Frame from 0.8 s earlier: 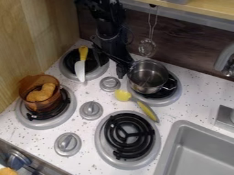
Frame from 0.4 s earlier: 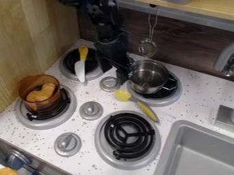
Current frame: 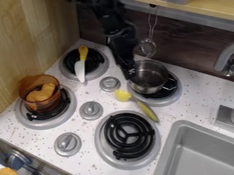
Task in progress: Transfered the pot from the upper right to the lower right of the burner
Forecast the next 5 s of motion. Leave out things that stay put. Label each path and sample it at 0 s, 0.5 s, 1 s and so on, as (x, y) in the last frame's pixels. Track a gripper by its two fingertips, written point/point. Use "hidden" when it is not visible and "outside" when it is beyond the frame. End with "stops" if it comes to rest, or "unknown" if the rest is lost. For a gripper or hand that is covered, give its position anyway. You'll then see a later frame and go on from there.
silver metal pot: (148, 77) (148, 77) (148, 77) (147, 77) (139, 73) (128, 81) (116, 89) (113, 107) (120, 126) (124, 125) (127, 130)
black robot gripper: (122, 69)/(128, 79) (136, 77)/(137, 90) (144, 80)/(140, 95) (143, 83)/(140, 95) (142, 85)/(142, 90) (134, 94)/(136, 98) (127, 103)/(129, 106) (126, 120)/(129, 123) (132, 141)/(135, 146) (137, 142)/(140, 147) (139, 147)/(143, 152)

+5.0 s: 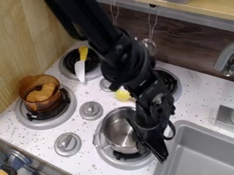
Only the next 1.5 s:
silver metal pot: (127, 130) (128, 137) stops
black robot gripper: (139, 147)/(143, 152) (134, 147)/(146, 160) (126, 123)/(143, 138) (118, 100)/(140, 115)

